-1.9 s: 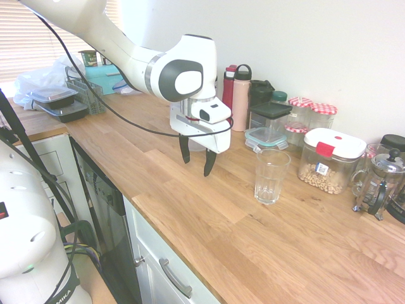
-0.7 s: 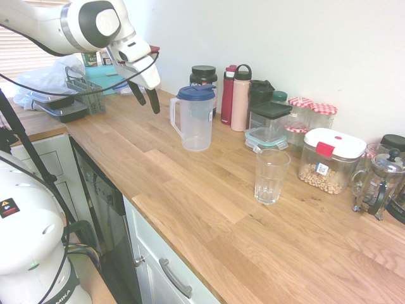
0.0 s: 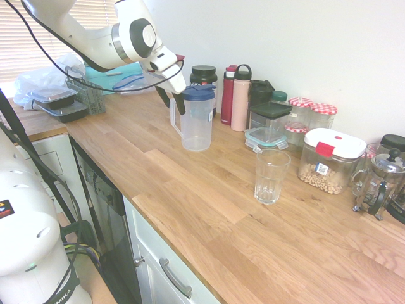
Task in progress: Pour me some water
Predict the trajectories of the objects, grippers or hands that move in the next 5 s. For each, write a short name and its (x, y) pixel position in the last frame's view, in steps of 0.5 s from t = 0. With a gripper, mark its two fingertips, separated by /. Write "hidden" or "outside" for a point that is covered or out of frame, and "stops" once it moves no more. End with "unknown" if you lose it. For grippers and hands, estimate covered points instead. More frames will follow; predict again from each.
clear plastic pitcher with blue lid: (195, 118) (195, 118) (195, 118) (195, 116) (190, 101) (195, 107) (230, 142) (284, 171) (317, 172) (322, 167) (317, 171)
gripper: (182, 110)/(170, 104) (183, 112)/(173, 106) (181, 111)/(176, 108) (180, 110)/(179, 110) (173, 87)/(172, 87) (182, 92)/(179, 91) (224, 129)/(221, 129) (295, 148)/(291, 148) (318, 127)/(314, 128) (318, 121)/(315, 122) (302, 118)/(299, 119)

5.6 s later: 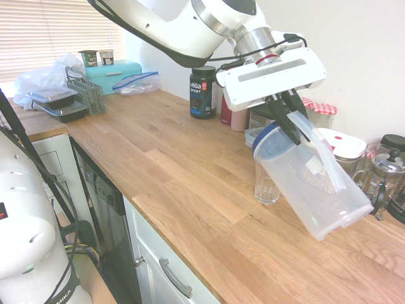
clear plastic pitcher with blue lid: (311, 177) (306, 157) (301, 137) (282, 138) (210, 112) (196, 109) (193, 111) (192, 113) (192, 116) stops
gripper: (305, 134)/(302, 135) (307, 117)/(304, 118) (301, 105)/(298, 105) (270, 119)/(267, 119) (188, 98)/(185, 97) (161, 98)/(159, 98) (180, 106)/(179, 106) (178, 105)/(177, 105) (179, 109)/(178, 108) (180, 112)/(179, 111) (179, 115)/(171, 113)

